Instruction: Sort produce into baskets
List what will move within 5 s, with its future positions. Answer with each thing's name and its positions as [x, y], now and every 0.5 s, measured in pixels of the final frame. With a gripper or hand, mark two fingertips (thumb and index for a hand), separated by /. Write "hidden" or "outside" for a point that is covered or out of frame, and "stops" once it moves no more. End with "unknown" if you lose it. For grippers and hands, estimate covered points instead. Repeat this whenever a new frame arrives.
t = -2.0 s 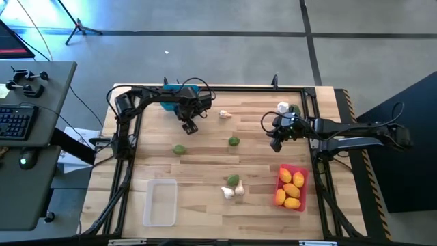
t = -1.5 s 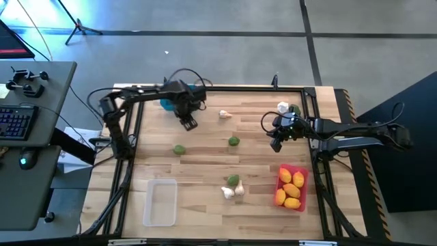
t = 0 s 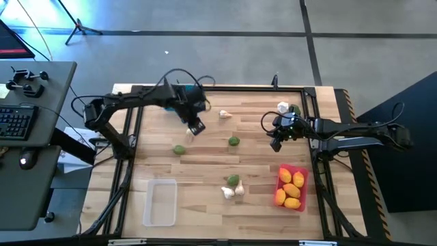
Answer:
small garlic bulb: [190, 133] [190, 134] [190, 135] [190, 130] [189, 116] [187, 102] [191, 99] [192, 100] [187, 102] hidden hidden
robot's left gripper: [197, 126]/[198, 127] [188, 128]/[195, 133] [187, 129]/[195, 134] [189, 132]/[195, 136] [184, 110]/[189, 111] [184, 96]/[189, 97] [190, 95]/[195, 96] [190, 96]/[197, 98] [200, 86]/[202, 87] [215, 94]/[215, 94] [218, 106]/[218, 106]
robot's right gripper: [267, 133]/[267, 133] [267, 134]/[267, 134] [267, 134]/[267, 134] [267, 134]/[267, 134] [267, 134]/[267, 134] [266, 133]/[266, 133] [267, 133]/[267, 133] [267, 131]/[267, 131] [277, 125]/[277, 125] [284, 129]/[288, 127] [276, 117]/[285, 115]

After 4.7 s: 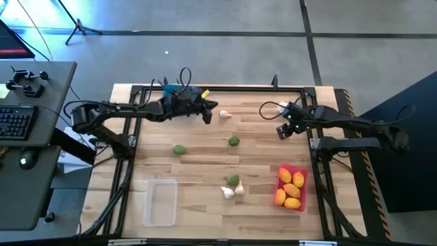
large white garlic bulb: [283, 108] hidden [283, 109] [282, 112] [273, 109] [252, 102] [240, 99] [238, 100] [238, 103] stops
robot's left gripper: [218, 103]/[218, 103] [218, 106]/[218, 106] [218, 107]/[218, 107] [218, 107]/[218, 107] [218, 107]/[218, 107] [221, 107]/[221, 107] [227, 102]/[228, 104] [228, 94]/[231, 100] [230, 98]/[232, 106] [233, 103]/[234, 106] [233, 106]/[233, 106]
robot's right gripper: [284, 130]/[291, 127] [277, 111]/[286, 109] [278, 105]/[286, 102] [277, 110]/[284, 107] [270, 106]/[274, 105] [246, 96]/[249, 95] [237, 95]/[239, 94] [237, 96]/[236, 96] [237, 99]/[236, 99] [236, 103]/[234, 103] [235, 100]/[233, 99]

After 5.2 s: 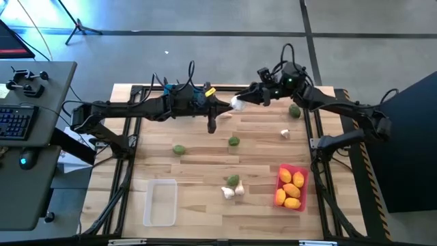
large white garlic bulb: [238, 103] [221, 99] [205, 96] [188, 92] [187, 94] [191, 97] [193, 98] hidden hidden [193, 98] hidden
robot's left gripper: [233, 107]/[233, 107] [228, 103]/[228, 103] [202, 100]/[202, 100] [182, 97]/[182, 97] [183, 99]/[183, 99] [184, 99]/[187, 101] [191, 97]/[191, 97] [196, 95]/[196, 95] [203, 100]/[203, 100] stops
robot's right gripper: [238, 96]/[236, 94] [251, 85]/[249, 81] [250, 89]/[252, 85] [249, 92]/[252, 88] [249, 90]/[253, 86] [249, 91]/[254, 87] [258, 101]/[264, 98] [282, 123]/[284, 122] [283, 135]/[292, 130] [280, 136]/[288, 132] [280, 134]/[285, 132]

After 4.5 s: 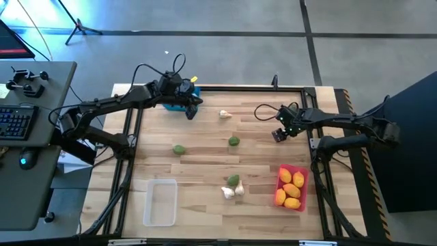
small white garlic bulb: hidden hidden [283, 138] [283, 137] hidden [286, 145] [285, 145] hidden hidden [286, 152] [286, 152]
robot's left gripper: [202, 101]/[202, 101] [202, 101]/[202, 101] [204, 103]/[204, 103] [204, 104]/[204, 104] [204, 104]/[204, 104] [204, 104]/[204, 104] [204, 104]/[204, 104] [204, 104]/[204, 104] [204, 104]/[204, 104] [206, 104]/[206, 104] [208, 108]/[208, 108]
robot's right gripper: [280, 136]/[288, 132] [280, 134]/[285, 132] [278, 130]/[279, 130] [280, 134]/[285, 131] [279, 142]/[284, 135] [280, 145]/[284, 139] [280, 143]/[282, 140] [285, 149]/[291, 142] [280, 149]/[286, 144] [276, 142]/[276, 142] [258, 131]/[258, 131]

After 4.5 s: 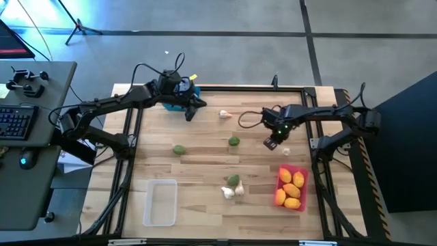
small white garlic bulb: [286, 152] [286, 152] [286, 152] [286, 152] hidden hidden hidden hidden [189, 103] stops
human hand on the left: outside outside outside outside outside [363, 31]/[357, 33] [371, 61]/[364, 62] [383, 112]/[375, 112] [395, 162]/[386, 161] [389, 199]/[380, 196] [389, 233]/[379, 230]
robot's left gripper: [206, 104]/[206, 104] [208, 108]/[208, 108] [209, 109]/[209, 109] [209, 109]/[209, 109] [209, 110]/[209, 110] [209, 107]/[209, 107] [208, 106]/[208, 106] [196, 100]/[196, 100] [190, 95]/[190, 95] stops
robot's right gripper: [276, 142]/[276, 142] [258, 131]/[258, 131] [270, 139]/[276, 138] [281, 148]/[289, 144] [284, 153]/[289, 150] [269, 143]/[270, 142] [230, 120]/[231, 120] [209, 108]/[210, 108] [191, 98]/[192, 97] [191, 101]/[193, 100] [191, 104]/[195, 102]

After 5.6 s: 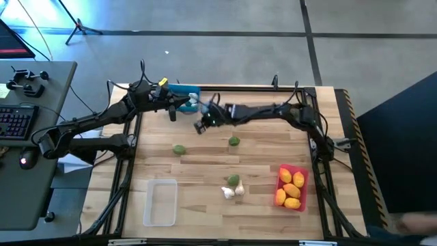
cream garlic bulb with stem: [240, 189] [240, 189] [240, 189] [240, 189] hidden hidden hidden hidden hidden [213, 137] [209, 128]
human hand on the left: [404, 232]/[396, 226] outside outside outside outside outside [397, 241]/[389, 236] outside outside outside outside
robot's left gripper: [190, 98]/[190, 98] [190, 98]/[190, 98] [191, 98]/[191, 98] [191, 99]/[191, 99] [192, 100]/[192, 100] [192, 100]/[192, 100] [192, 100]/[192, 100] [192, 100]/[192, 100] [195, 110]/[195, 110] [198, 121]/[198, 122] [206, 126]/[203, 130]
robot's right gripper: [202, 120]/[202, 120] [210, 140]/[210, 140] [226, 164]/[226, 164] [240, 183]/[240, 183] [244, 196]/[247, 190] [237, 197]/[245, 189] [239, 199]/[248, 192] [253, 192]/[255, 189] [231, 170]/[233, 167] [209, 139]/[211, 135] [207, 132]/[208, 128]

